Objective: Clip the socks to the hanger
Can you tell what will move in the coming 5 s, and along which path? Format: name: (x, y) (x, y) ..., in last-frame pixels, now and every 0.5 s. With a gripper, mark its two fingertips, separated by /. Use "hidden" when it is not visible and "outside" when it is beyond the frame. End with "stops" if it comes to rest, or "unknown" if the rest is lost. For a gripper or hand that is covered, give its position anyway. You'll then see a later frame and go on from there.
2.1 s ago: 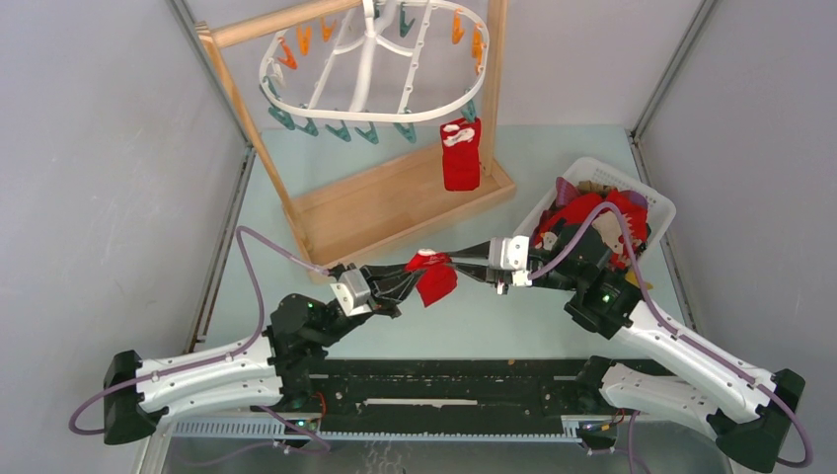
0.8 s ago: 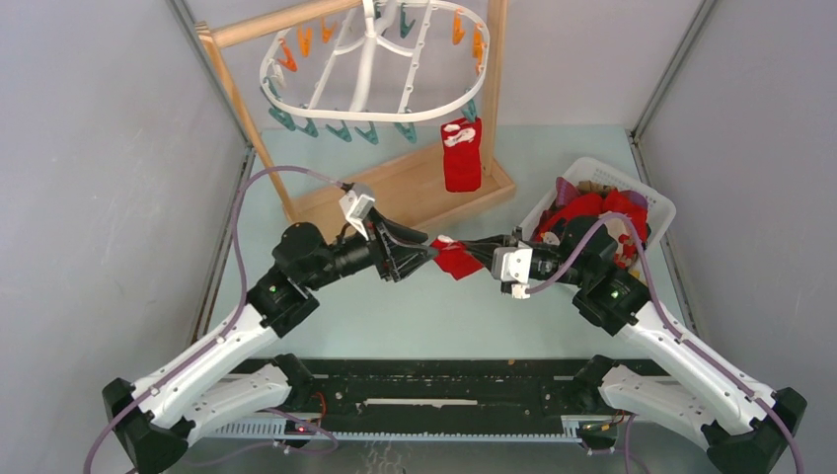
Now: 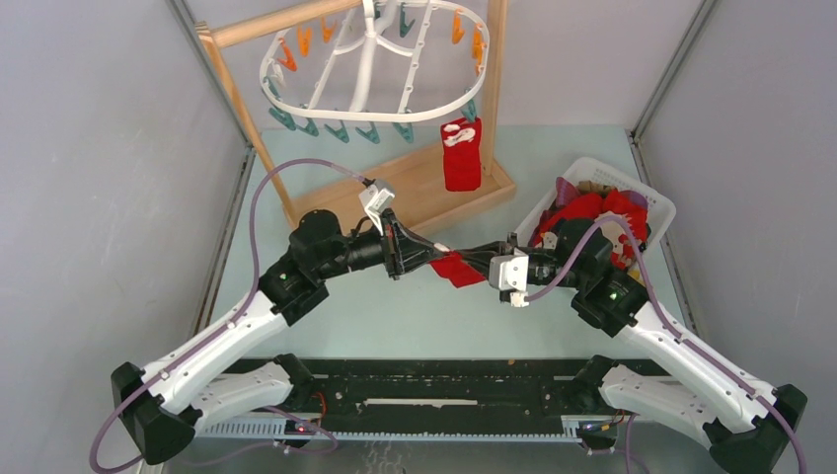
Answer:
red sock with white pattern: (455, 267) (450, 249) (448, 246) (446, 242) (450, 243) (452, 247) (455, 241) (446, 241) (440, 244) stops
robot's left gripper: (443, 249)/(443, 249) (435, 236)/(435, 236) (441, 233)/(441, 233) (443, 229)/(443, 229) (444, 226)/(444, 226) (424, 219)/(432, 223) (384, 200)/(406, 218) (405, 218)/(424, 248) (422, 229)/(436, 251) (425, 229)/(436, 247) (430, 237)/(430, 237)
robot's right gripper: (452, 255)/(452, 255) (452, 261)/(457, 232) (447, 257)/(452, 232) (447, 245)/(452, 228) (451, 232)/(452, 230) (452, 233)/(452, 233) (459, 222)/(459, 222) (449, 225)/(449, 225) (442, 226)/(442, 226) stops

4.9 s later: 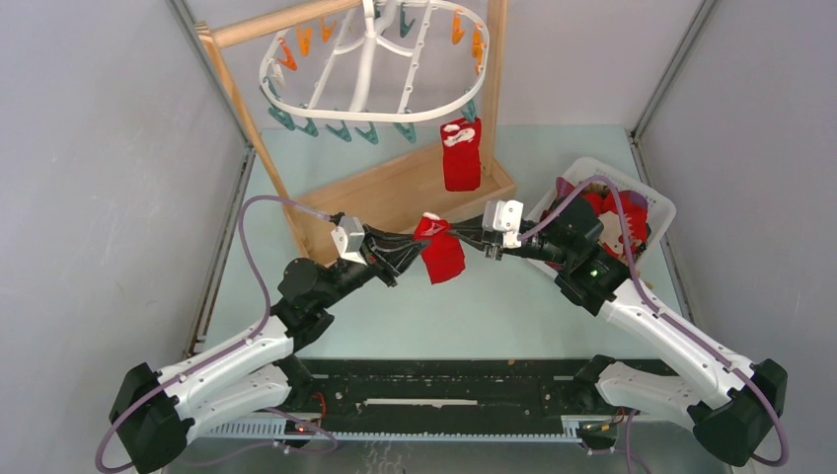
red sock with white pattern: (439, 249) (430, 244) (407, 238) (389, 234) (385, 231) (385, 229) (387, 230) (390, 230) (397, 223) (411, 203) (418, 192)
red sock with white pattern: (460, 155) (460, 155) (460, 155) (460, 155) (465, 148) (468, 143) (472, 140) stops
robot's left gripper: (430, 236)/(430, 237) (424, 236)/(424, 236) (400, 227)/(400, 227) (381, 224)/(381, 224) (376, 222)/(376, 222) (377, 220)/(377, 220) (377, 220)/(377, 220) (381, 221)/(381, 221) (390, 223)/(390, 223) (402, 192)/(402, 192) (406, 174)/(406, 174)
robot's right gripper: (440, 228)/(440, 228) (440, 234)/(444, 217) (415, 204)/(430, 166) (388, 167)/(415, 139) (386, 131)/(416, 111) (395, 122)/(419, 108) (402, 112)/(420, 103) (403, 106)/(422, 97) (407, 107)/(416, 102) (403, 111)/(411, 107) (402, 116)/(411, 112)

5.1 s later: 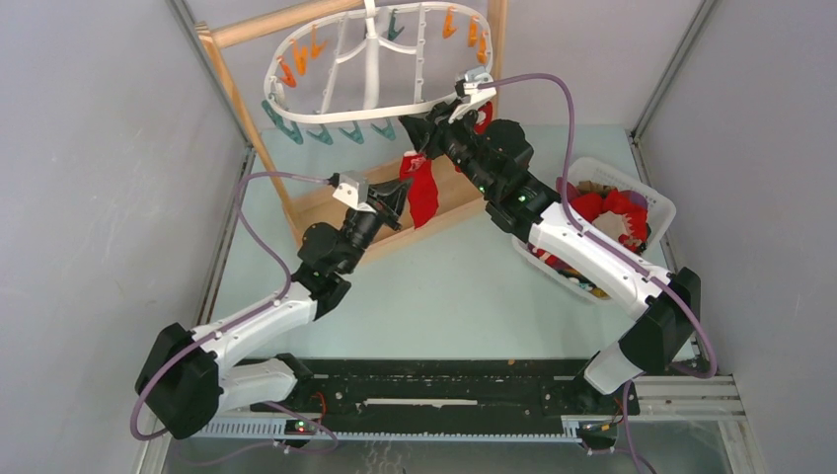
robot's left gripper: (410, 175)/(410, 175) (413, 174)/(413, 174) (413, 169)/(413, 169) (413, 168)/(413, 168) (412, 168)/(412, 168) (414, 164)/(414, 164) (416, 168)/(416, 168) (416, 166)/(416, 166) (412, 157)/(412, 157) (419, 160)/(419, 160) (419, 160)/(419, 160)
robot's right gripper: (402, 116)/(410, 113) (402, 117)/(410, 113) (402, 117)/(410, 113) (402, 117)/(410, 113) (403, 118)/(411, 114) (403, 118)/(411, 114) (403, 119)/(411, 114) (402, 121)/(409, 116) (402, 122)/(409, 117) (402, 124)/(411, 118) (395, 143)/(418, 128)

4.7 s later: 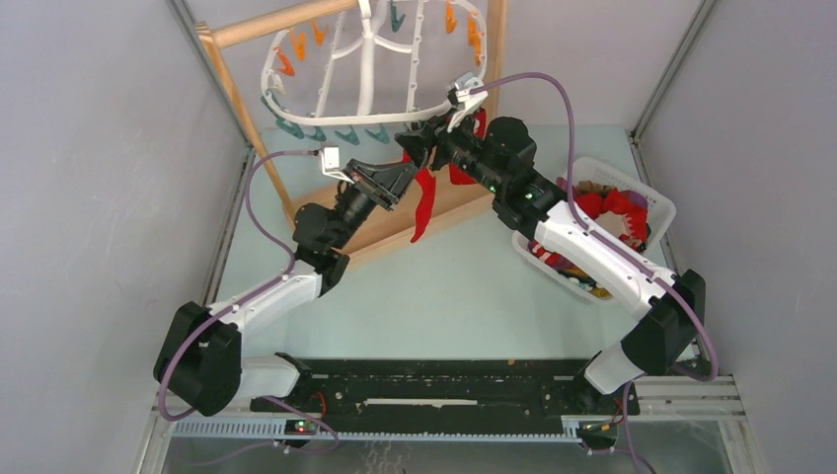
red sock with white pattern: (421, 191) (422, 184) (423, 180) (425, 184) (420, 193) (411, 207) (413, 213) (423, 211) (429, 210) stops
robot's left gripper: (419, 160)/(419, 160) (418, 159)/(418, 159) (419, 162)/(419, 162) (424, 167)/(424, 167) (422, 178)/(422, 178) (401, 198)/(401, 198) (414, 208)/(414, 208) (424, 203)/(424, 203) (433, 202)/(433, 202) stops
robot's right gripper: (397, 136)/(412, 126) (403, 141)/(426, 124) (423, 133)/(445, 117) (425, 152)/(443, 131) (427, 185)/(446, 150) (430, 201)/(448, 165) (429, 203)/(438, 182) stops

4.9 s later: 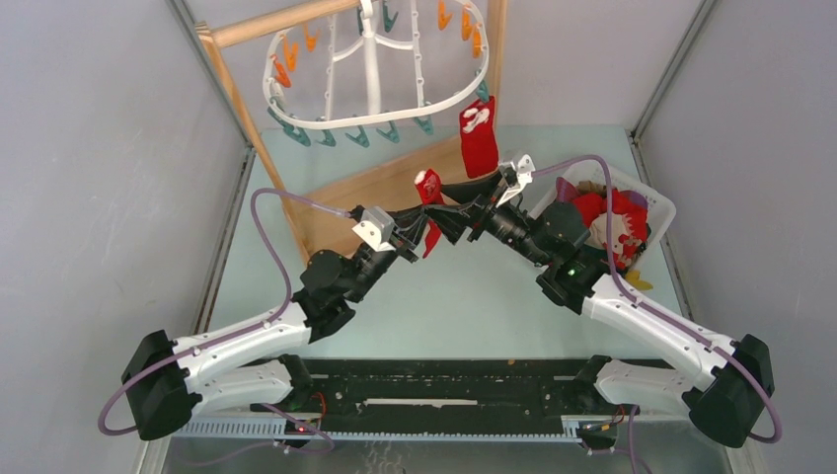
red sock with white pattern: (429, 208) (436, 213) (433, 209) (434, 203) (442, 205) (447, 220) (453, 225) (460, 228) (470, 234) (476, 239) (477, 233)
red sock with white pattern: (477, 138) (461, 143) stops
robot's left gripper: (435, 203)/(435, 203) (440, 204)/(440, 204) (441, 205)/(441, 205) (435, 203)/(448, 215) (386, 186)/(413, 206) (384, 174)/(414, 189) (384, 171)/(412, 178) (382, 177)/(406, 176) (381, 184)/(404, 181) (383, 169)/(410, 165) (383, 139)/(411, 134)
robot's right gripper: (423, 206)/(440, 188) (425, 202)/(435, 191) (429, 198)/(429, 198) (436, 192)/(436, 192) (444, 191)/(444, 191) (447, 203)/(447, 203) (456, 212)/(456, 212) (463, 215)/(463, 215) (471, 221)/(471, 221) (480, 224)/(480, 224) (482, 220)/(482, 220)

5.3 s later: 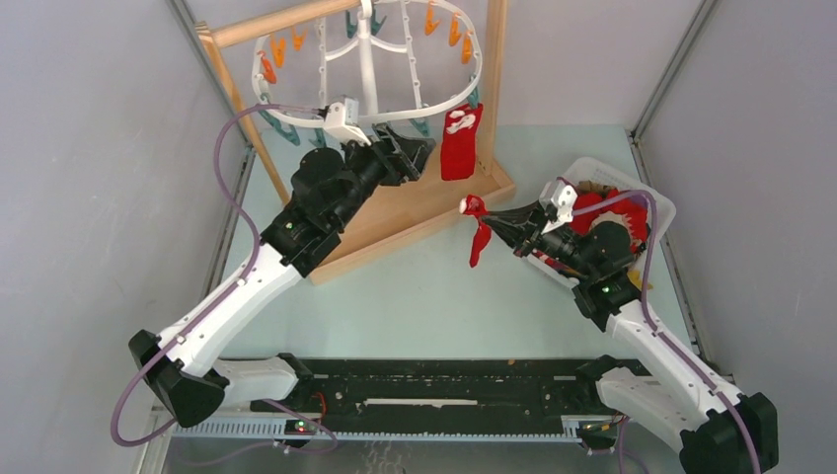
red sock with white pattern: (459, 143) (475, 134) (462, 141) (466, 138) (464, 139) (471, 134) (471, 132) (473, 126) (476, 127) (465, 138) (472, 133)
robot's left gripper: (406, 142)/(431, 139) (412, 137)/(436, 133) (412, 129)/(437, 123) (415, 125)/(437, 120) (414, 119)/(437, 113) (411, 116)/(435, 111) (413, 114)/(435, 109) (413, 107)/(436, 102) stops

